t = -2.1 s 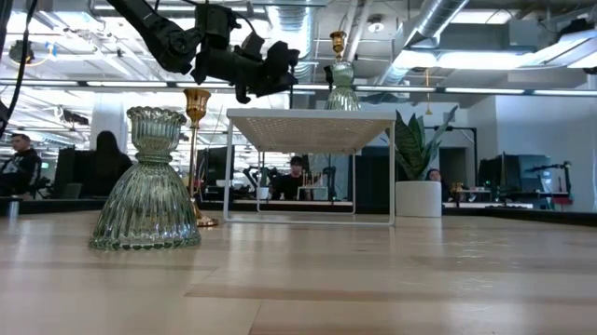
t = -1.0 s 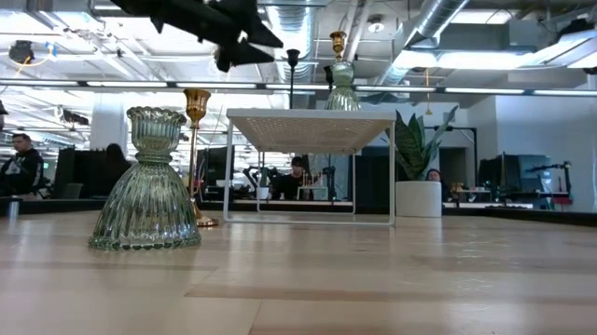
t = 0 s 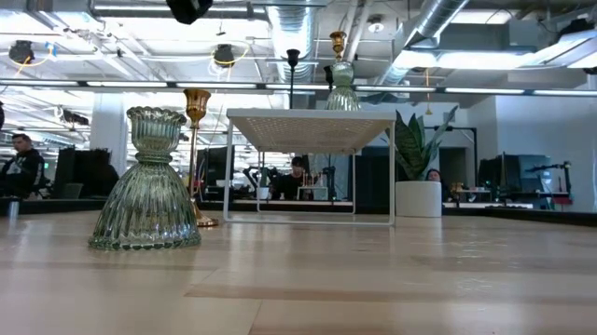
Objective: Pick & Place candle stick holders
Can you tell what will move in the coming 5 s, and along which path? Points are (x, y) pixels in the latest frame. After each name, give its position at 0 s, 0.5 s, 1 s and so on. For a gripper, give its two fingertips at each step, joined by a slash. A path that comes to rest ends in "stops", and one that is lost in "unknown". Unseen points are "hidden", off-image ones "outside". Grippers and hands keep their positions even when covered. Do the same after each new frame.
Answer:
robot's left gripper: outside outside (139, 77)/(139, 77) (140, 125)/(139, 125) (149, 137)/(148, 136) (161, 151)/(156, 144) (168, 161)/(161, 151) (177, 165)/(171, 157) (196, 173)/(196, 167) (199, 169)/(199, 162) (207, 160)/(207, 155)

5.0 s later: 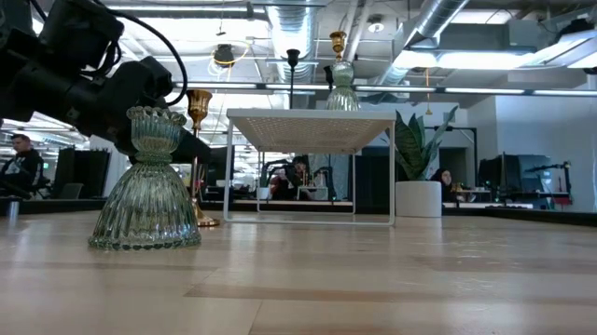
tall gold candlestick holder: (196, 158) (194, 157) (169, 153) (196, 61) (225, 17) (256, 43) (287, 69) (287, 79) (291, 85) stops
robot's left gripper: (207, 160)/(207, 155) (204, 154)/(204, 153) (181, 151)/(182, 151) (202, 67)/(202, 66) outside (285, 46)/(286, 45) (293, 70)/(293, 70) (292, 79)/(293, 78) (296, 89)/(296, 88) (298, 95)/(300, 94) (293, 83)/(298, 80)

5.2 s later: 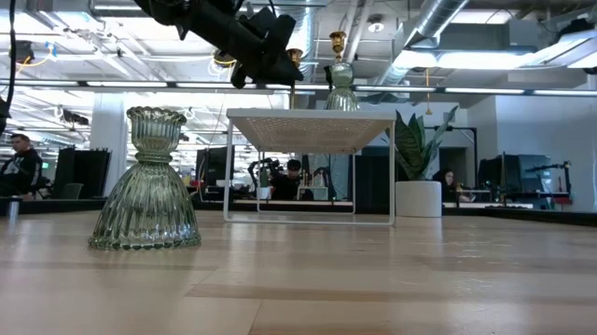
robot's left gripper: (293, 83)/(300, 78) (288, 82)/(299, 75) (255, 45)/(260, 33) outside outside (122, 56)/(122, 56) (81, 119)/(80, 119) (82, 117)/(81, 117) (75, 158)/(72, 158) (113, 151)/(77, 140) (158, 163)/(96, 143)

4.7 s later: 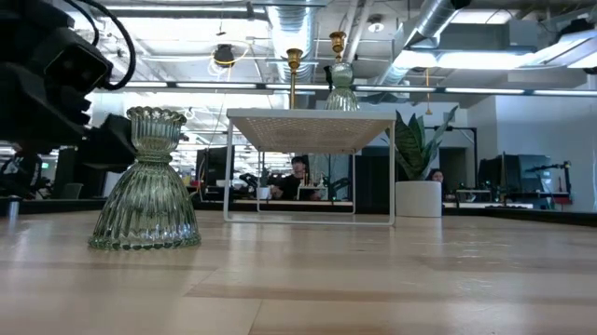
ribbed green glass candle holder: (149, 182) (149, 182) (154, 182) (154, 182) (154, 182) (154, 182) (154, 179) (154, 175) (181, 135) (225, 71) (258, 42)
robot's left gripper: (128, 160)/(75, 141) (168, 166)/(110, 147) (178, 177)/(109, 152) (197, 159)/(131, 129) (198, 157)/(133, 126) (199, 154)/(135, 120) (192, 150)/(150, 127) (189, 147)/(160, 130) (209, 144)/(192, 126) (253, 41)/(246, 17) outside

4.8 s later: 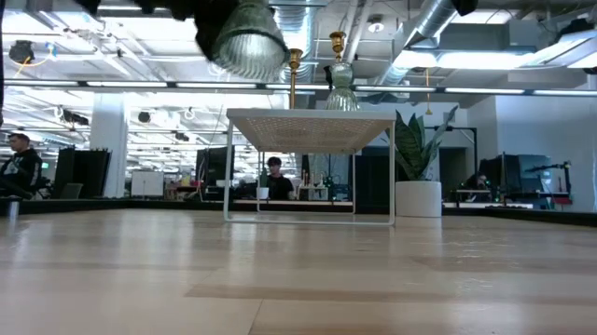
ribbed green glass candle holder: (252, 33) (268, 56) (285, 79) (288, 85) (291, 88) stops
robot's left gripper: (271, 11)/outside (293, 10)/outside (294, 74)/(301, 68) (292, 79)/(300, 73) (296, 90)/(304, 85) (296, 89)/(304, 83) (293, 89)/(307, 78) (280, 40)/(292, 19) (260, 12)/outside outside outside

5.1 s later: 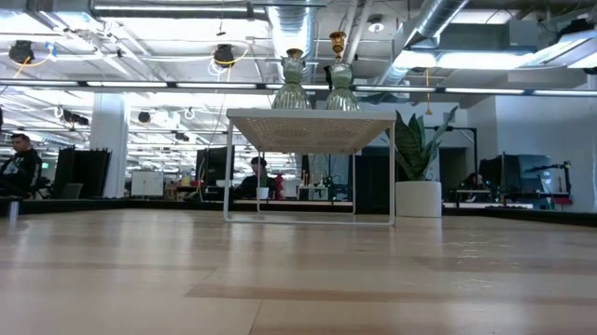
robot's left gripper: outside outside outside outside outside outside (167, 47)/(167, 46) (173, 81)/(173, 81) (175, 103)/(175, 103) (176, 130)/(176, 130) (175, 144)/(175, 144)
robot's right gripper: outside outside outside outside outside outside outside outside (488, 28)/(488, 28) (480, 50)/(480, 50) (480, 53)/(480, 53)

